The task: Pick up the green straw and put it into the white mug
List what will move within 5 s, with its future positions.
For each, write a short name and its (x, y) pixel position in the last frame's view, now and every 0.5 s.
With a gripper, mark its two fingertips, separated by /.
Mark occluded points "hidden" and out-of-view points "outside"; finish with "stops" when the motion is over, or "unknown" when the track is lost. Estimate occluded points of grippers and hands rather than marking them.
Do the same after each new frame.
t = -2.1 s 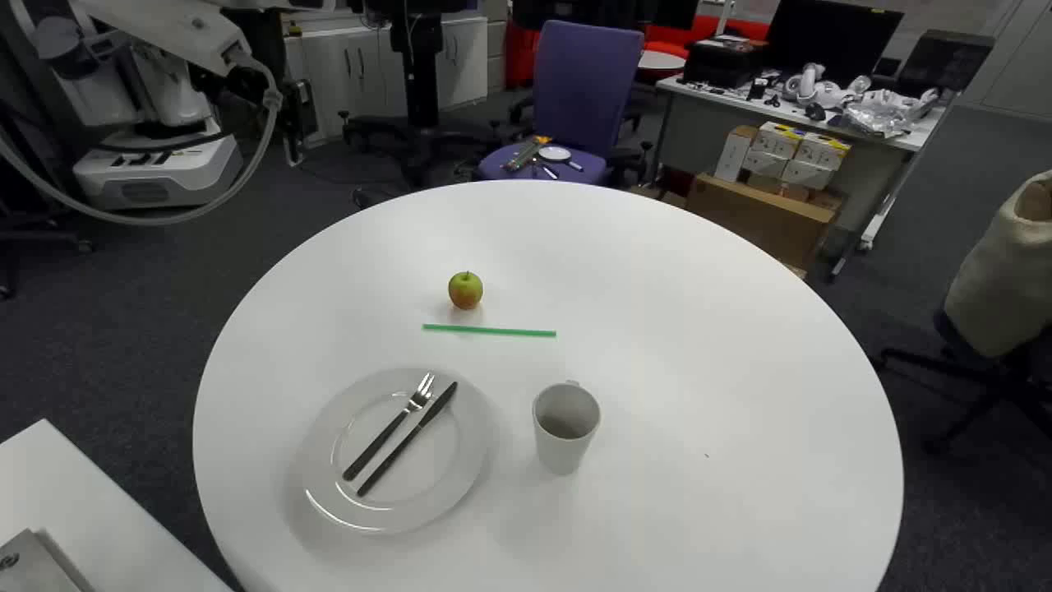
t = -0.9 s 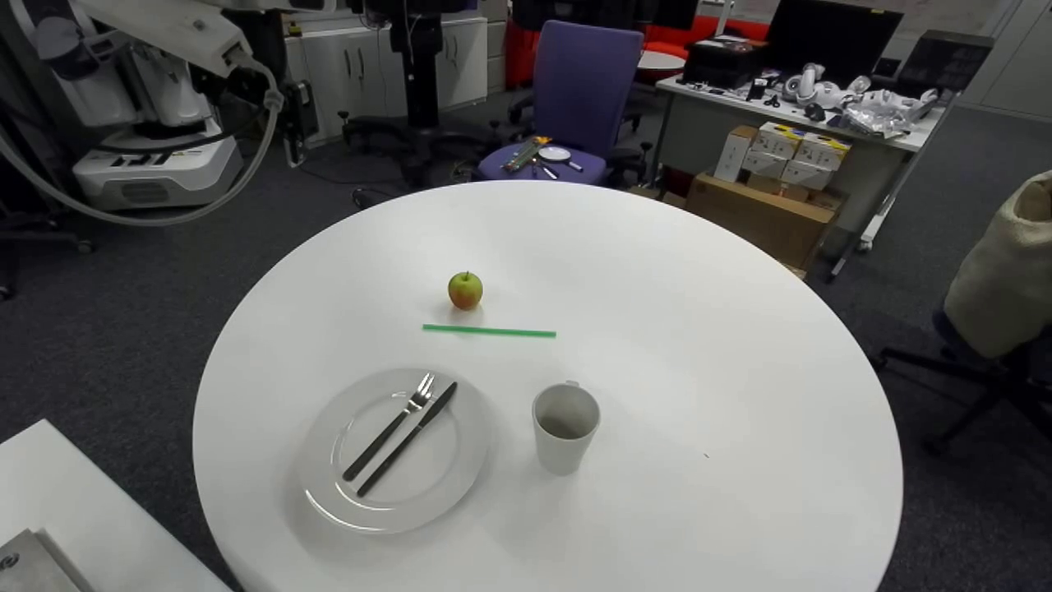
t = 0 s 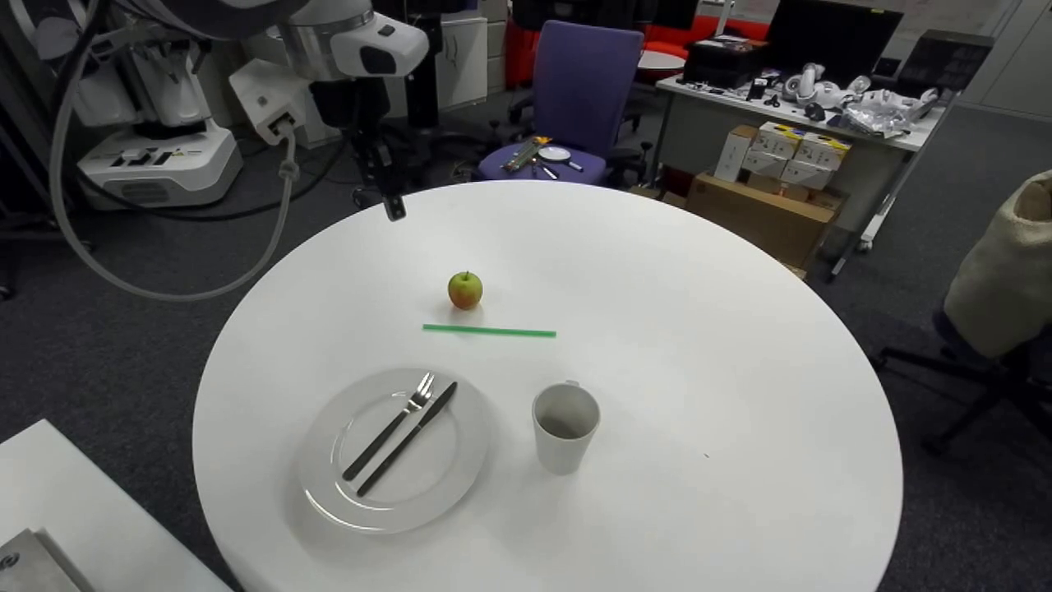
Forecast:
gripper: (399, 216)/(373, 186) (426, 234)/(413, 198) (427, 239)/(421, 202) (444, 265)/(457, 228) (468, 285)/(479, 249) (469, 293)/(479, 257) (465, 307)/(475, 271) (464, 338)/(474, 304) (485, 343)/(491, 308) (491, 345)/(497, 310) (494, 344)/(500, 309)

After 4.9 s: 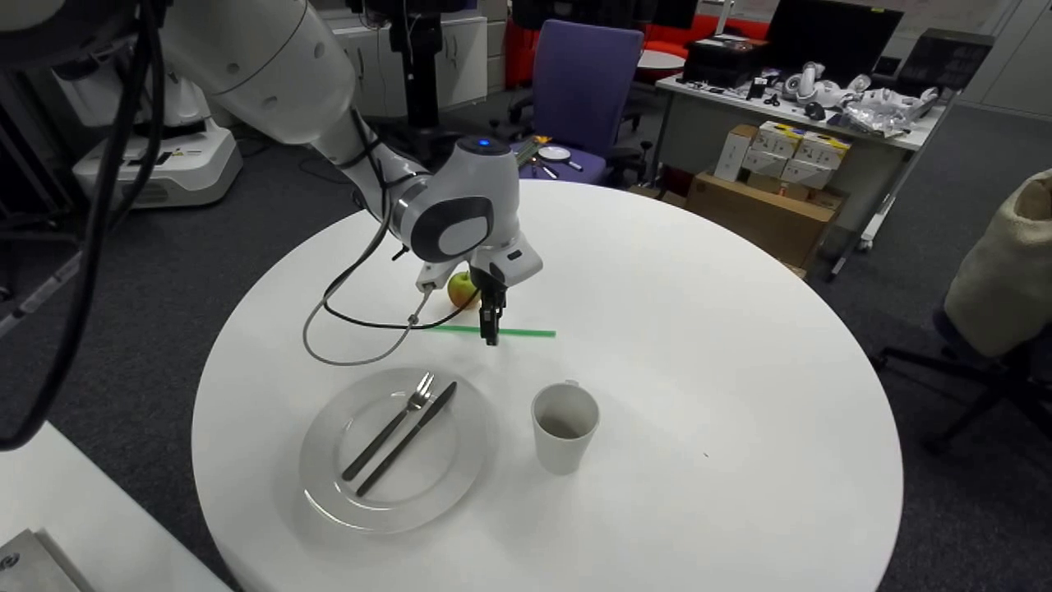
gripper: (494, 344)/(500, 309) (494, 348)/(500, 313) (493, 352)/(500, 318) (496, 350)/(500, 326) (497, 349)/(501, 324) (500, 344)/(503, 327) (502, 340)/(503, 333) (502, 340)/(503, 333) (513, 340)/(514, 333) (522, 338)/(524, 323) (499, 337)/(512, 305)

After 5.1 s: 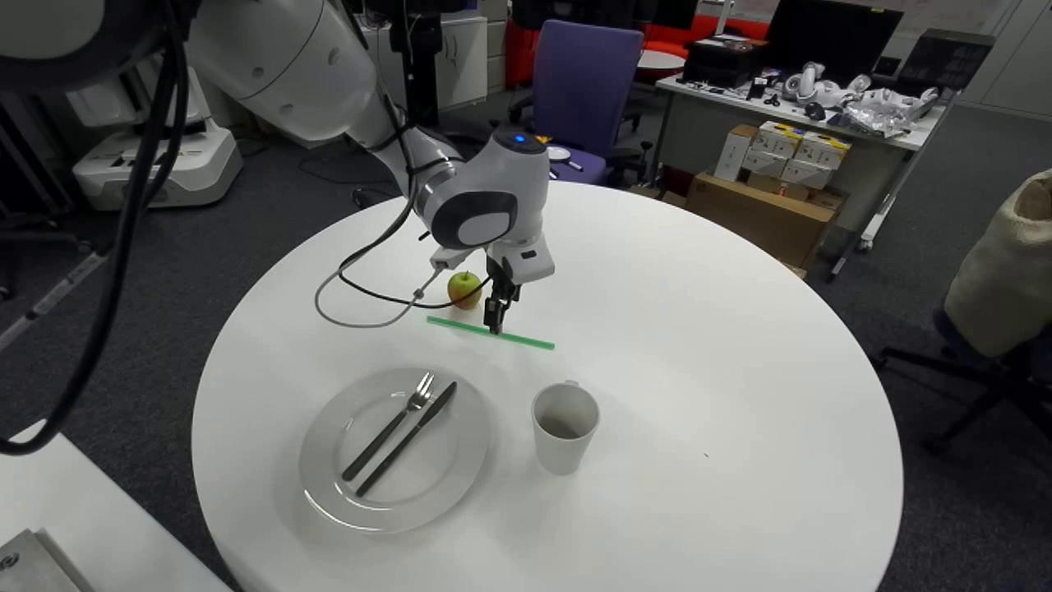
gripper: (497, 333)/(513, 302) (502, 329)/(521, 305) (497, 337)/(513, 311) (495, 342)/(506, 318) (494, 344)/(501, 326) (495, 343)/(500, 329) (496, 342)/(500, 331) (497, 340)/(499, 334) (498, 338)/(499, 335) stops

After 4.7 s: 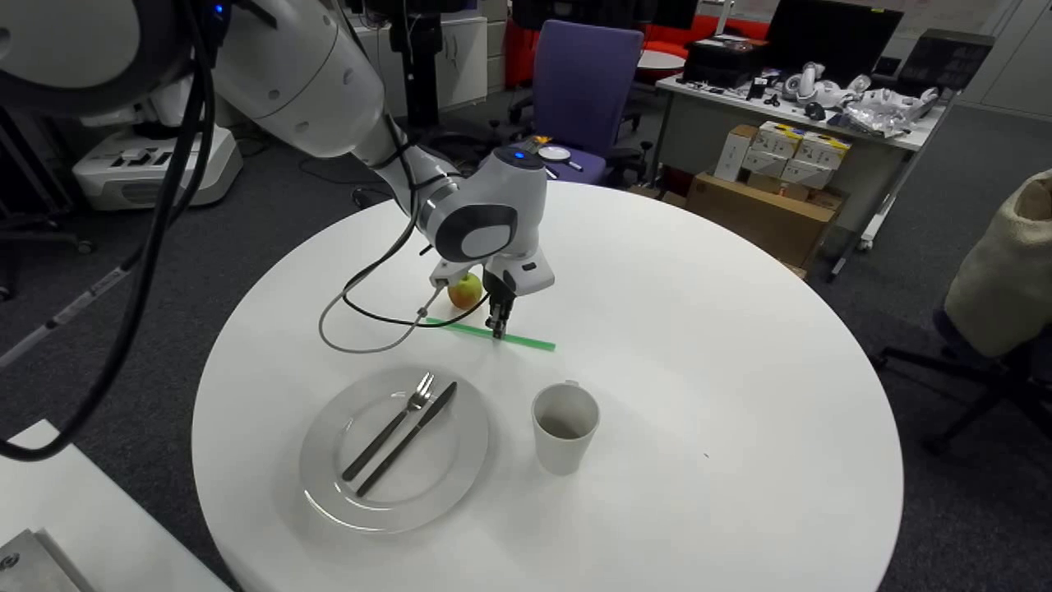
green straw: (491, 334) (501, 326) (511, 319) (527, 311) (554, 302) (581, 293) (602, 286) (605, 281) (598, 283) (604, 307) (613, 319)
gripper: (499, 337)/(499, 336) (508, 340)/(509, 340) (515, 330)/(515, 330) (534, 313)/(534, 312) (560, 303)/(560, 303) (587, 293)/(587, 292) (610, 283)/(610, 282) (611, 277)/(611, 277) (605, 280)/(605, 280) (610, 301)/(610, 301) (621, 312)/(621, 311)

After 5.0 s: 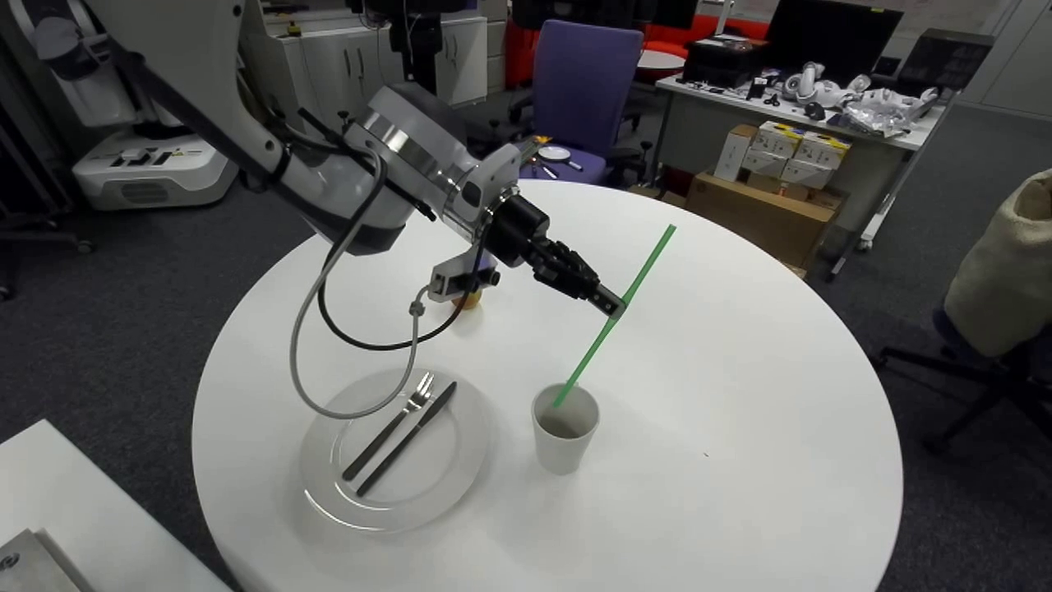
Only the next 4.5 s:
green straw: (613, 319) (609, 315) (605, 311) (606, 312) (606, 324) (601, 334) (591, 347) (585, 366) (584, 375) (584, 375)
gripper: (621, 312)/(621, 311) (601, 311)/(602, 310) (602, 308)/(602, 307) (612, 304)/(612, 304) (610, 317)/(610, 317) (606, 324)/(606, 324) (595, 335)/(595, 334) (589, 353)/(590, 350) (586, 352)/(594, 332) (558, 326)/(568, 293)

